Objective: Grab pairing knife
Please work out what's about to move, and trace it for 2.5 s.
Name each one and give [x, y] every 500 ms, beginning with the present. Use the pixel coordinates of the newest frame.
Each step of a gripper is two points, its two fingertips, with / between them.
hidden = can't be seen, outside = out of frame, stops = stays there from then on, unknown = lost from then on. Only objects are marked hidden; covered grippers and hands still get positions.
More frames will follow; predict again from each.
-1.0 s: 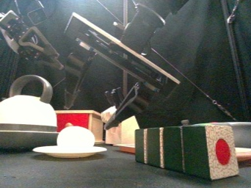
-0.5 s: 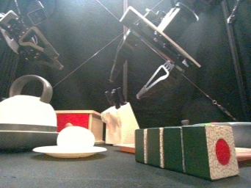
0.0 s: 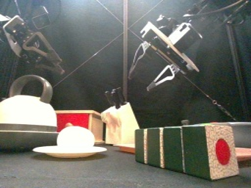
left gripper: [61, 61]/[64, 73] [75, 71]/[72, 83] [99, 85]/[90, 91] [112, 93]/[101, 97] [117, 98]/[107, 101] [122, 102]/[112, 104]
right gripper: [129, 78]/[148, 90] [140, 87]/[147, 89] [145, 103]/[150, 102] [147, 110]/[151, 108] [146, 112]/[150, 110] [145, 113]/[149, 111]

